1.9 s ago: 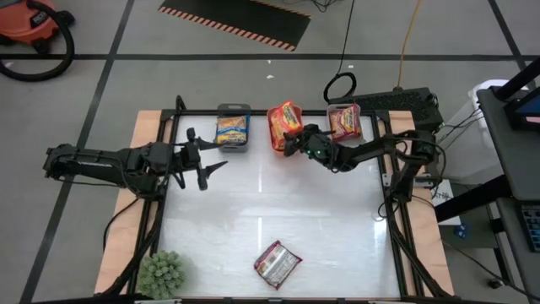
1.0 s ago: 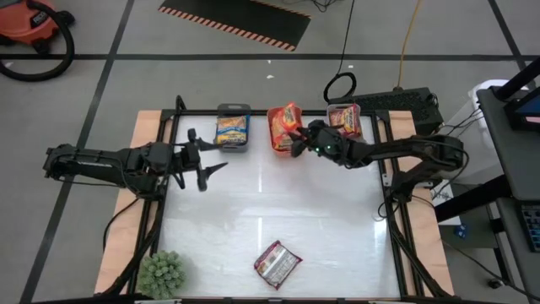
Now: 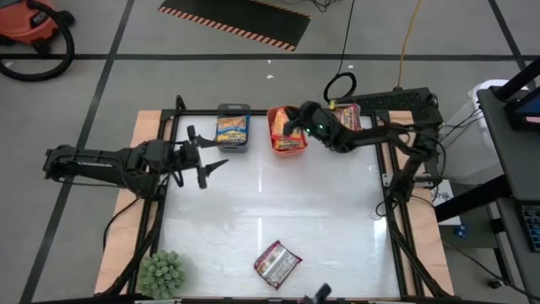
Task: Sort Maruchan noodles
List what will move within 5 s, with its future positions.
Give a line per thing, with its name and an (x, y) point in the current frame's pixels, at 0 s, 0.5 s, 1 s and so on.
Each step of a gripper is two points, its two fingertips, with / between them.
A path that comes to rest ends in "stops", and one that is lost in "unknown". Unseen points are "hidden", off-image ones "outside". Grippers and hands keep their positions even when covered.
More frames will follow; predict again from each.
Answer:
maroon noodle packet: (277, 264) (277, 264) (277, 264) (277, 264) (277, 264) (277, 264) (277, 264) (277, 264) (276, 264) (274, 261) (273, 251)
robot's left gripper: (225, 143)/(229, 160) (226, 143)/(229, 159) (229, 147)/(232, 163) (234, 149)/(237, 165) (234, 152)/(238, 167) (248, 187)/(248, 202) (253, 212)/(252, 229) (247, 220)/(246, 237) (244, 222)/(244, 239) (242, 219)/(243, 235) (245, 211)/(247, 228)
robot's right gripper: (285, 108)/(287, 107) (277, 115)/(277, 115) (274, 113)/(274, 113) (275, 147)/(275, 147) (287, 200)/(287, 200) (300, 240)/(301, 238) (304, 265)/(305, 260) (306, 269)/(308, 260) (298, 263)/(299, 252) (291, 255)/(291, 250) (284, 238)/(284, 238)

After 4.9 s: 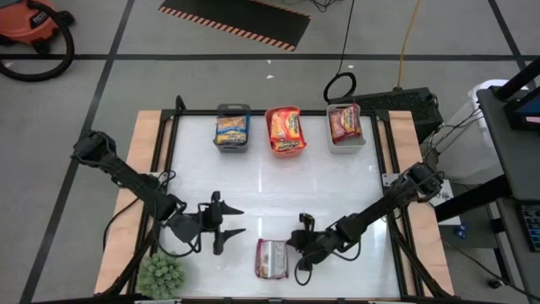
maroon noodle packet: (272, 258) (278, 220) (282, 191) (282, 178) (283, 164) (284, 163) (285, 163) (284, 165) (282, 167) (279, 167) (276, 166)
robot's left gripper: (244, 214)/(245, 230) (250, 197)/(253, 213) (256, 175)/(261, 190) (262, 161)/(266, 177) (263, 151)/(268, 171) (263, 153)/(268, 173) (264, 158)/(269, 178) (271, 161)/(277, 181) (274, 159)/(280, 176) (277, 163)/(279, 172) (275, 163)/(277, 171)
robot's right gripper: (287, 244)/(287, 244) (284, 209)/(284, 209) (293, 172)/(293, 172) (293, 157)/(293, 157) (290, 151)/(290, 151) (290, 151)/(290, 151) (291, 151)/(291, 151) (289, 154)/(289, 154) (287, 159)/(287, 159) (286, 163)/(286, 163) (286, 165)/(287, 162)

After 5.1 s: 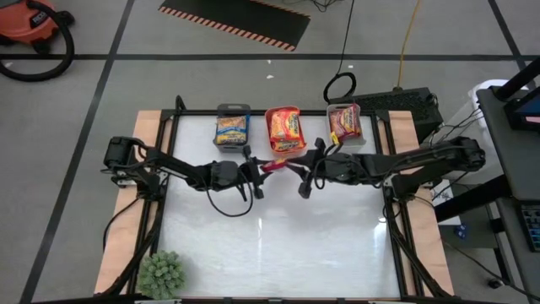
maroon noodle packet: (276, 165) (274, 167) (274, 168) (273, 170) (273, 171) (277, 171) (286, 164) (303, 147) (329, 122) (338, 115) (342, 117)
robot's left gripper: (274, 162)/(276, 170) (272, 164)/(273, 171) (270, 166)/(271, 173) (270, 169)/(270, 176) (270, 171)/(270, 177) (269, 169)/(269, 184) stops
robot's right gripper: (286, 165)/(288, 162) (272, 180)/(276, 166) (271, 183)/(274, 168) (274, 180)/(275, 169) (274, 177)/(274, 171) (277, 175)/(277, 169) (287, 179)/(287, 172) (305, 155)/(306, 149) (331, 128)/(333, 121) (333, 121)/(335, 115) (342, 127)/(344, 120)

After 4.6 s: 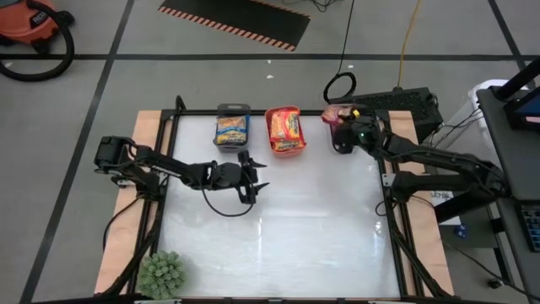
maroon noodle packet: (339, 114) (342, 117) (346, 120) (347, 122) (348, 123) (348, 123) stops
robot's left gripper: (266, 167)/(268, 183) (267, 166)/(269, 182) (268, 169)/(270, 185) (269, 176)/(270, 192) (271, 176)/(272, 192) (273, 177)/(273, 194) (272, 178)/(273, 194) (271, 174)/(273, 190) (267, 172)/(268, 188) (246, 167)/(246, 179) (227, 185)/(227, 185)
robot's right gripper: (336, 121)/(338, 116) (343, 128)/(345, 121) (339, 132)/(344, 123) (337, 138)/(344, 129) (334, 130)/(342, 122) (338, 131)/(342, 128) (336, 123)/(338, 121) (346, 122)/(348, 121) (337, 119)/(338, 118) (324, 149)/(324, 148) (323, 167)/(323, 167)

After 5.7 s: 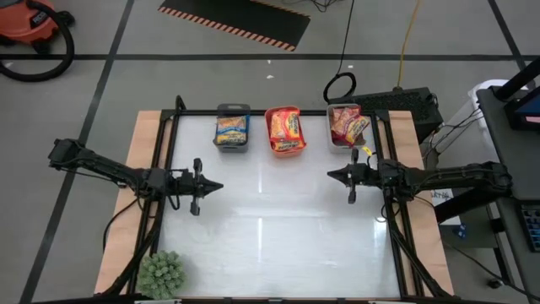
robot's left gripper: (223, 188)/(223, 188) (224, 184)/(224, 184) (223, 186)/(223, 186) (218, 183)/(218, 183) (215, 182)/(215, 182) (215, 181)/(215, 181) (216, 183)/(216, 183) (216, 182)/(216, 182) (215, 183)/(215, 183) (212, 182)/(212, 182) (209, 181)/(209, 181)
robot's right gripper: (328, 174)/(328, 174) (330, 172)/(330, 172) (333, 174)/(333, 174) (336, 175)/(336, 175) (339, 175)/(339, 175) (338, 174)/(338, 174) (338, 183)/(338, 183) (339, 189)/(339, 189) stops

